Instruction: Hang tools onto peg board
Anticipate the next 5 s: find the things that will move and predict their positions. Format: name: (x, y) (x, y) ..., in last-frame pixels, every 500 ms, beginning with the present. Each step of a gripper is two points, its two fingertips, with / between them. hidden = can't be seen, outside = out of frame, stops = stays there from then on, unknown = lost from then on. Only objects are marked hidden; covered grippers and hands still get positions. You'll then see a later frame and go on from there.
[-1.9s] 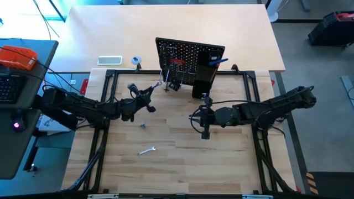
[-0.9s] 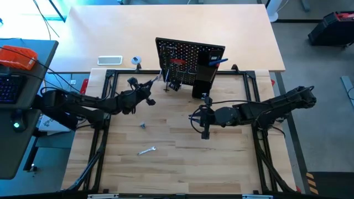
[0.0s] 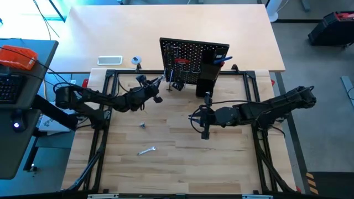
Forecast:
silver wrench: (147, 150) (147, 150) (147, 150) (147, 150) (147, 150) (147, 150) hidden hidden (162, 137) (163, 137) (166, 136)
robot's left gripper: (159, 78)/(160, 81) (158, 79)/(162, 85) (155, 89)/(159, 96) (154, 124)/(154, 132) (149, 147)/(149, 155) (153, 147)/(153, 150) (164, 141)/(164, 141) (176, 133)/(176, 133) (161, 142)/(161, 142) (156, 137)/(157, 139) (159, 135)/(160, 138)
robot's right gripper: (189, 118)/(189, 116) (189, 120)/(189, 118) (191, 124)/(191, 122) (191, 135)/(191, 134) (193, 139)/(192, 137) (189, 141)/(189, 139) (188, 140)/(188, 138) (188, 138)/(188, 136) stops

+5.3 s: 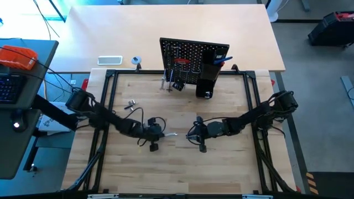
silver wrench: (168, 135) (174, 134) (173, 134) (173, 134) (173, 134) (173, 135) (173, 135) stops
robot's left gripper: (164, 135)/(164, 136) (171, 133)/(171, 133) (163, 134)/(163, 135) (165, 134)/(165, 136) stops

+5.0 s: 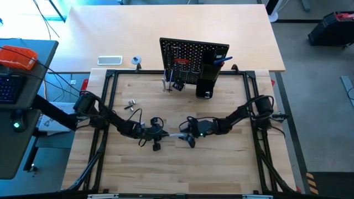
silver wrench: (176, 135) (176, 135) (176, 134) (175, 134) hidden hidden hidden hidden hidden hidden (160, 104)
robot's left gripper: (166, 134)/(166, 135) (166, 134)/(166, 135) (166, 134)/(166, 135) (166, 134)/(167, 135) (168, 131)/(168, 135) (169, 133)/(169, 138) (171, 134)/(170, 139) (172, 134)/(172, 139) (177, 128)/(176, 134) (166, 109)/(166, 116) (146, 90)/(148, 97)
robot's right gripper: (180, 138)/(182, 133) (181, 138)/(182, 131) (185, 133)/(185, 130) (185, 134)/(185, 131) (184, 134)/(183, 131) (180, 135)/(179, 132) (179, 136)/(178, 133) (177, 135)/(176, 132) (184, 131)/(184, 128) (181, 127)/(181, 124) (169, 107)/(171, 105)

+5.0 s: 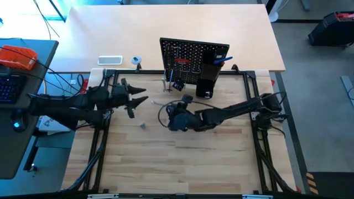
silver wrench: (160, 104) (160, 88) (159, 83) (157, 83) (156, 85) (156, 85) (157, 86) (157, 89) hidden hidden hidden
robot's left gripper: (146, 90)/(148, 97) (145, 81)/(148, 87) (153, 81)/(156, 88) (159, 83)/(160, 89) (160, 84)/(161, 89) (160, 83)/(161, 86) (163, 83)/(164, 84) (164, 88)/(164, 88) (163, 95)/(163, 95) (169, 104)/(169, 104) (173, 95)/(173, 95)
robot's right gripper: (169, 107)/(171, 105) (170, 90)/(172, 87) (167, 85)/(170, 82) (165, 86)/(168, 83) (164, 88)/(167, 84) (163, 87)/(166, 84) (163, 87)/(166, 84) (166, 89)/(170, 85) (172, 97)/(176, 93) (178, 115)/(180, 110) (185, 116)/(187, 111)

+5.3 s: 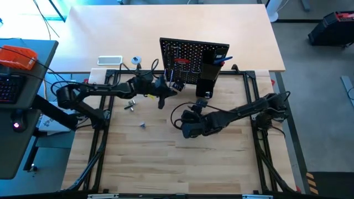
robot's left gripper: (177, 93)/(177, 93) (177, 94)/(177, 94) (175, 94)/(175, 94) (175, 91)/(175, 91) (175, 90)/(175, 90) (175, 87)/(175, 87) (173, 85)/(174, 86) (171, 87)/(174, 91) (162, 96)/(164, 100) (144, 121)/(145, 126) (139, 127)/(141, 132)
robot's right gripper: (186, 112)/(188, 107) (191, 110)/(193, 106) (195, 110)/(197, 106) (195, 111)/(197, 106) (194, 111)/(196, 106) (192, 111)/(195, 107) (192, 113)/(194, 109) (192, 114)/(194, 110) (191, 117)/(193, 112) (189, 126)/(191, 121) (182, 133)/(183, 128)

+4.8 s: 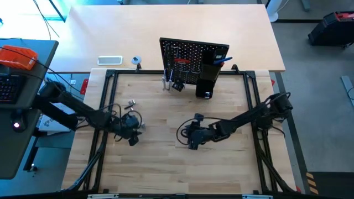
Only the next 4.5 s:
short silver bolt: (143, 125) (143, 125) (143, 125) (143, 125) (144, 125) (146, 124) (147, 124) (147, 125) (150, 124) (156, 122)
robot's left gripper: (140, 128)/(142, 133) (138, 126)/(140, 130) (140, 126)/(142, 129) (140, 125)/(141, 127) (138, 122)/(139, 126) (138, 120)/(140, 124) (142, 121)/(142, 124) (141, 124)/(142, 125) (142, 124)/(143, 125) (156, 122)/(156, 123)
robot's right gripper: (184, 132)/(185, 127) (181, 133)/(182, 128) (181, 133)/(182, 128) (181, 133)/(182, 128) (181, 133)/(182, 129) (181, 133)/(182, 129) (181, 133)/(182, 129) (181, 135)/(182, 130) (179, 135)/(180, 130) (172, 136)/(173, 130)

